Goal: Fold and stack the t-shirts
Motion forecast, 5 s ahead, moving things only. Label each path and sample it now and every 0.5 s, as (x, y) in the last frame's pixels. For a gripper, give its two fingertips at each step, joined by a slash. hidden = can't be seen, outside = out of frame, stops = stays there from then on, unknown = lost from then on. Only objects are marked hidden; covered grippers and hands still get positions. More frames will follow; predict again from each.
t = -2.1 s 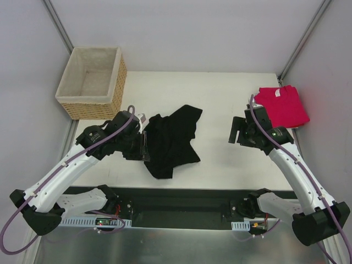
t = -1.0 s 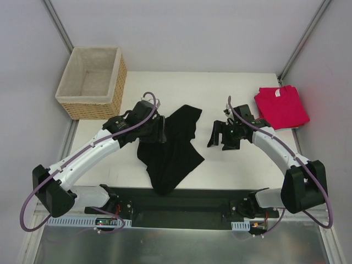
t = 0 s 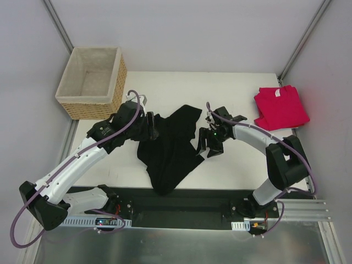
black t-shirt: (171, 147) (171, 147) (171, 147) (171, 147) (171, 147) (176, 149) (180, 152) (182, 154) (175, 145) (168, 136) (161, 128)
robot's left gripper: (147, 134)/(157, 133) (142, 134)/(153, 133) (141, 134)/(152, 133) (139, 133)/(150, 132) (138, 133)/(149, 133) (142, 143)/(153, 142) (152, 144)/(162, 143) (162, 133)/(172, 133) (161, 139)/(169, 139) (164, 141)/(164, 141) (133, 90)/(133, 90)
robot's right gripper: (196, 154)/(207, 156) (195, 153)/(205, 154) (198, 158)/(206, 157) (199, 160)/(204, 160) (201, 161)/(201, 161) (217, 152)/(217, 152) (227, 180)/(227, 180) (223, 181)/(234, 181) (216, 169)/(227, 168) (219, 166)/(230, 166) (219, 161)/(229, 161)

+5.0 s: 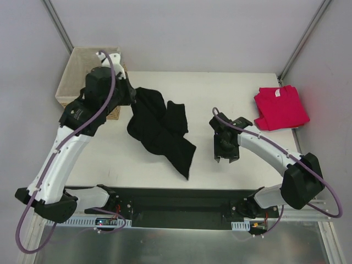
black t-shirt: (161, 128) (151, 132) (186, 130) (197, 133) (193, 136) stops
robot's left gripper: (135, 91)/(136, 91) (154, 92)/(155, 92) (210, 108)/(211, 108) (191, 84)/(191, 84) (189, 105)/(190, 106) (189, 105)/(190, 105) (188, 107)/(189, 107) (183, 102)/(183, 102) (184, 103)/(184, 103) (182, 101)/(183, 101) (181, 102)/(182, 101)
robot's right gripper: (219, 161)/(229, 161) (218, 160)/(228, 160) (238, 147)/(249, 150) (230, 147)/(241, 150) (216, 143)/(230, 146) (195, 148)/(208, 147) (187, 149)/(200, 145) (183, 153)/(195, 146) (169, 159)/(180, 150) (171, 156)/(182, 148) (182, 145)/(182, 145)

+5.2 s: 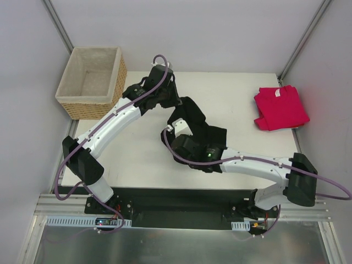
black t-shirt: (193, 136) (195, 132) (189, 108) (226, 138) (240, 151) (236, 156) (233, 158) stops
robot's left gripper: (181, 102)/(181, 102) (168, 93)/(168, 93) (153, 64)/(154, 64) (108, 65)/(109, 65) (169, 108)/(173, 109) (190, 151)/(194, 157) (203, 155)/(207, 161) (206, 156)/(211, 162) (209, 154)/(215, 161) (213, 163)/(219, 170) (217, 167)/(218, 167)
robot's right gripper: (187, 144)/(187, 144) (222, 119)/(222, 119) (240, 87)/(240, 87) (262, 94)/(262, 94) (249, 102)/(249, 102) (249, 107)/(249, 107) (223, 114)/(223, 114) (214, 113)/(214, 113) stops

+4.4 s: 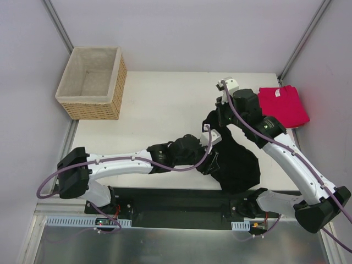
black t-shirt: (230, 157) (230, 157) (228, 154) (207, 123) (203, 114) (170, 115) (119, 118) (108, 136) (134, 155) (154, 156) (157, 153)
robot's left gripper: (213, 160)/(219, 167) (217, 166)/(219, 168) (207, 154)/(208, 155) (178, 103)/(179, 104) (161, 78)/(162, 79) (154, 71)/(155, 71) (93, 59)/(94, 60) (107, 76)/(108, 77) (166, 107)/(167, 107) (197, 101)/(197, 102) (213, 94)/(223, 100)
robot's right gripper: (215, 113)/(215, 113) (215, 112)/(215, 112) (220, 110)/(220, 110) (247, 83)/(247, 83) (261, 77)/(261, 77) (265, 79)/(265, 79) (324, 79)/(324, 79) (292, 97)/(292, 97) (261, 113)/(261, 113) (242, 124)/(243, 124) (247, 124)/(248, 124)

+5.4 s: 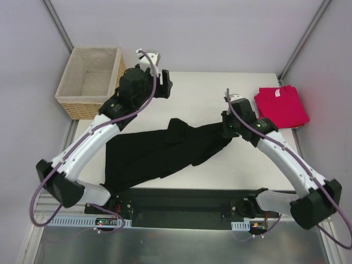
black t-shirt: (160, 150) (161, 150) (161, 150) (172, 153) (185, 155) (186, 155) (186, 155) (186, 155) (186, 155) (185, 154) (182, 153)
robot's left gripper: (158, 79)/(173, 83) (140, 117)/(152, 118) (138, 120)/(149, 120) (130, 117)/(141, 115) (131, 145)/(142, 143) (120, 162)/(129, 159) (128, 165)/(135, 162) (126, 165)/(133, 163) (130, 166)/(131, 166) (134, 136)/(134, 136) (128, 134)/(128, 134)
robot's right gripper: (222, 131)/(224, 131) (201, 133)/(201, 133) (197, 134)/(197, 134) (212, 147)/(212, 147) (231, 142)/(231, 142) (231, 126)/(237, 127) (230, 138)/(237, 140) (231, 138)/(238, 140) (231, 138)/(238, 140) (233, 138)/(240, 140) (240, 139)/(247, 141)

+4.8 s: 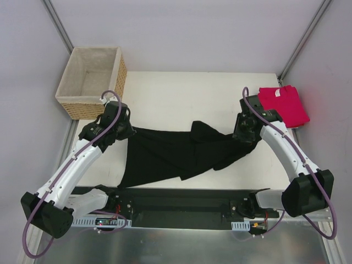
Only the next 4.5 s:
black t-shirt: (183, 152) (181, 153) (180, 153) (180, 153) (181, 153) (181, 153) (186, 139) (193, 119) (196, 126) (198, 136)
robot's left gripper: (131, 131)/(132, 130) (124, 140)/(125, 139) (125, 142)/(125, 142) (125, 143)/(126, 142) (125, 143)/(125, 142) (125, 143)/(125, 143) (111, 120)/(111, 120) (99, 98)/(100, 98) (89, 95)/(90, 95) (90, 99)/(91, 99)
robot's right gripper: (235, 138)/(241, 140) (253, 144)/(259, 147) (254, 133)/(259, 137) (251, 131)/(256, 134) (248, 126)/(252, 129) (245, 126)/(245, 126) (275, 90)/(275, 90) (282, 86)/(282, 86) (296, 80)/(296, 80) (301, 86)/(301, 86)

